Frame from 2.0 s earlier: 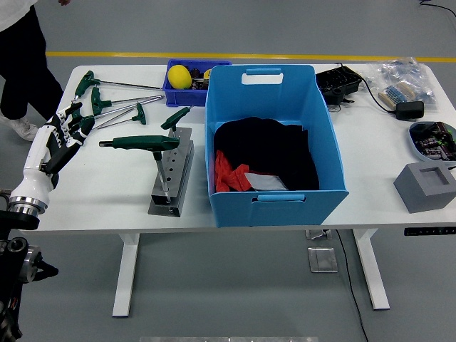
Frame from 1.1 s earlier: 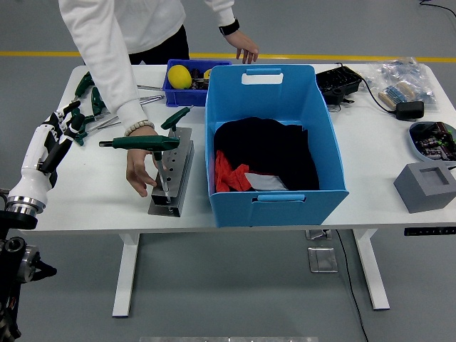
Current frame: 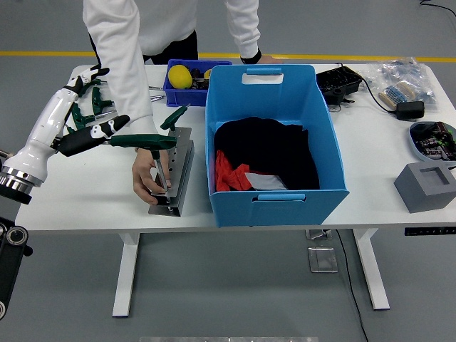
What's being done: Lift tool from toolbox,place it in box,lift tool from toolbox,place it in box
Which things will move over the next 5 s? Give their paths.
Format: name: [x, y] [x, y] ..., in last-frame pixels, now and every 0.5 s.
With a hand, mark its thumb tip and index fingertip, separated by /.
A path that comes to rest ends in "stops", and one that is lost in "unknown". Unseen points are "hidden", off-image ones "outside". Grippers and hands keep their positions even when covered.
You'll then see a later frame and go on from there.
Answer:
large green T-handle hex key: [147, 152] [146, 152] [146, 152] [146, 152] [146, 152] [146, 152] [146, 152] [147, 151] [150, 149] [151, 149] [154, 145]
white and black robot hand: [128, 118]/[108, 70] [193, 167]/[190, 98] [191, 169]/[192, 112] [189, 170]/[187, 131] [176, 171]/[172, 135] [173, 170]/[163, 137] [171, 163]/[153, 136] [171, 159]/[146, 136] [175, 155]/[145, 134] [177, 154]/[145, 133] [177, 149]/[147, 128]

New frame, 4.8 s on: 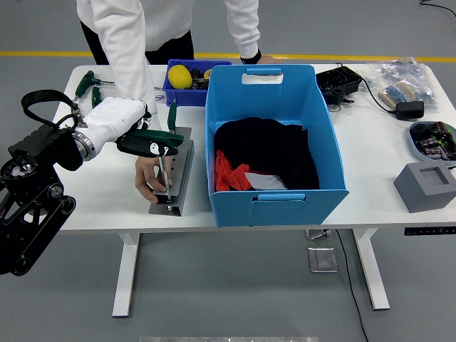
large green T-handle hex key: [152, 148] [156, 140] [159, 134] [164, 126] [166, 114] [169, 100] [178, 85] [215, 56] [272, 70] [285, 94] [268, 105]
white and black robot hand: [177, 152]/[146, 131] [176, 144]/[148, 124] [178, 139]/[151, 117] [183, 132]/[156, 108] [186, 121]/[158, 95] [188, 106]/[160, 79] [199, 91]/[170, 62] [236, 63]/[205, 29] [290, 78]/[266, 42] [300, 102]/[284, 70] [281, 105]/[268, 76]
human hand on the left: [165, 190]/[157, 202] [167, 187]/[159, 197] [169, 188]/[161, 198] [172, 188]/[166, 197] [173, 186]/[167, 196] [172, 185]/[165, 196] [165, 164]/[159, 175] [170, 140]/[160, 153] [177, 138]/[164, 152] stops

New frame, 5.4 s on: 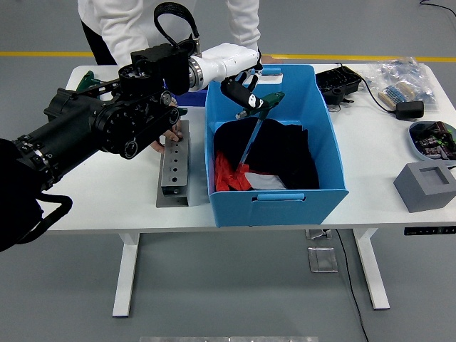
large green T-handle hex key: [257, 114] [279, 143] [285, 155] [287, 158] stops
white and black robot hand: [268, 105]/[258, 77] [269, 91]/[267, 63] [282, 101]/[283, 66] [260, 99]/[257, 68] [185, 92]/[181, 77] [158, 119]/[166, 115] [157, 119]/[172, 126] [148, 113]/[172, 130] [147, 112]/[171, 129] [147, 111]/[170, 129] [150, 110]/[173, 127]

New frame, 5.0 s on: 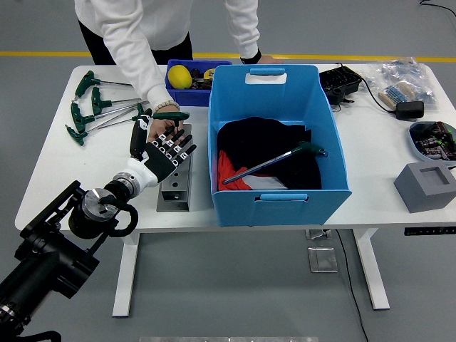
small green T-handle hex key: [172, 118] [171, 118] [171, 113] [180, 104] [193, 93] [219, 84] [259, 104] [267, 128] [252, 148] [252, 155] [252, 155]
white and black robot hand: [150, 110]/[173, 127] [150, 102]/[174, 120] [152, 93]/[175, 112] [160, 80]/[184, 98] [170, 63]/[197, 82] [199, 50]/[225, 71] [255, 70]/[266, 86] [280, 93]/[279, 94] [278, 105]/[272, 88] [284, 117]/[284, 80] [211, 102]/[206, 63]
human hand on the left: [179, 143]/[165, 155] [176, 142]/[163, 154] [164, 131]/[153, 142] [124, 81]/[115, 88] [68, 6]/[61, 8] [57, 2]/[51, 4] outside outside outside outside outside
human hand on the right: [251, 68]/[269, 72] [251, 68]/[269, 72] [251, 68]/[269, 72] [251, 68]/[269, 71] [251, 67]/[267, 71] [203, 38]/[208, 40] [128, 19]/[138, 19] outside outside outside outside

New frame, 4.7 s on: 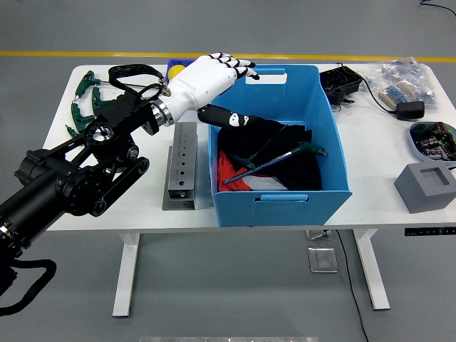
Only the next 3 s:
white and black robot hand: [257, 120]/[258, 78] [180, 90]/[171, 53] [105, 102]/[87, 69] [101, 121]/[85, 93] [94, 118]/[91, 108] [94, 118]/[99, 112] [62, 110]/[85, 106]

